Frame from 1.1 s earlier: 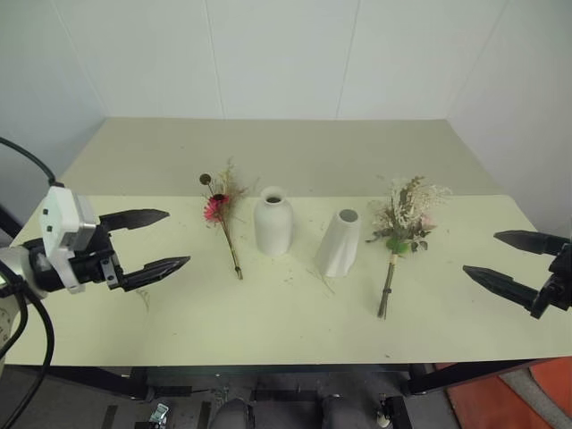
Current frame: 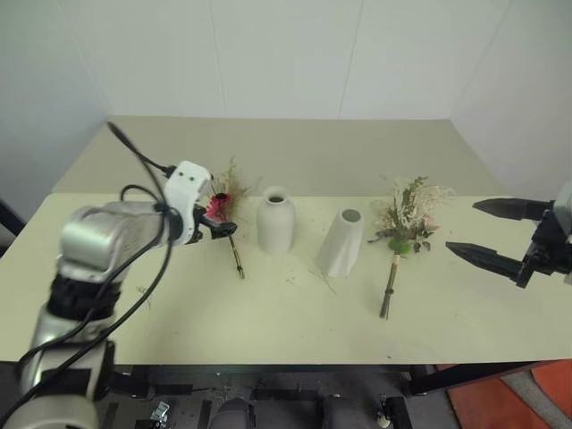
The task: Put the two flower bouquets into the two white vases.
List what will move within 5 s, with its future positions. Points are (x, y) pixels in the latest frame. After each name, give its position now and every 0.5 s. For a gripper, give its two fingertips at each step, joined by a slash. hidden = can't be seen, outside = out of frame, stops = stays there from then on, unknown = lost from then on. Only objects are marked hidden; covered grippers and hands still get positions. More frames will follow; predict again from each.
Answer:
dried bouquet with red flower: (226, 208) (226, 208) (222, 204) (214, 119) (259, 59) (285, 63) (300, 84) (289, 121) (274, 148) stops
left gripper: (223, 220)/(238, 227) (223, 227)/(234, 239) (213, 219)/(215, 222) (205, 158)/(207, 159) (264, 102)/(266, 104) (289, 105)/(291, 108) (298, 127)/(302, 130) (276, 153)/(292, 164) (237, 182)/(258, 210) (230, 190)/(242, 232) (241, 194)/(245, 245)
right gripper: (472, 206)/(445, 243) (466, 205)/(441, 246) (467, 208)/(441, 249) (466, 206)/(440, 248) (465, 204)/(438, 247) (468, 208)/(438, 250) (469, 209)/(439, 250) (470, 209)/(439, 251) (463, 220)/(434, 258) (429, 241)/(409, 264) (390, 254)/(380, 261)

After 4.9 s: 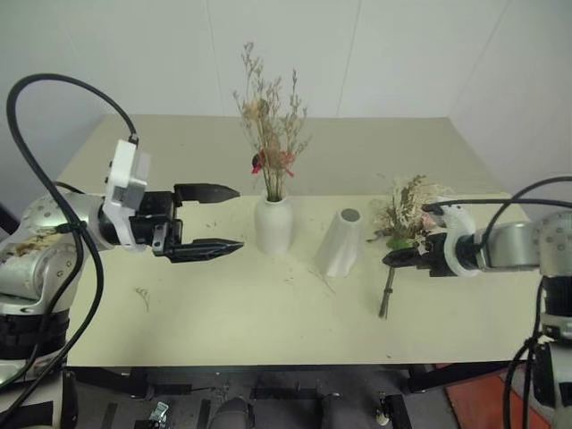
cream and pink bouquet with green leaves: (402, 232) (402, 232) (413, 188) (420, 107) (395, 59) (402, 67) (400, 84) (390, 103) (361, 137) (347, 157) (347, 157)
left gripper: (240, 194)/(244, 244) (243, 197)/(247, 248) (243, 192)/(248, 242) (245, 188)/(250, 234) (246, 186)/(252, 227) (246, 186)/(252, 227) (244, 188)/(250, 230) (244, 189)/(250, 231) (243, 190)/(249, 231) (242, 191)/(248, 232) (220, 200)/(228, 241)
right gripper: (393, 253)/(382, 261) (377, 258)/(373, 263) (403, 224)/(400, 227) (392, 165)/(389, 169) (357, 125)/(353, 130) (357, 144)/(354, 147) (359, 157)/(356, 161) (353, 167)/(349, 171) (358, 182)/(339, 189) (406, 216)/(375, 239) (446, 216)/(416, 245)

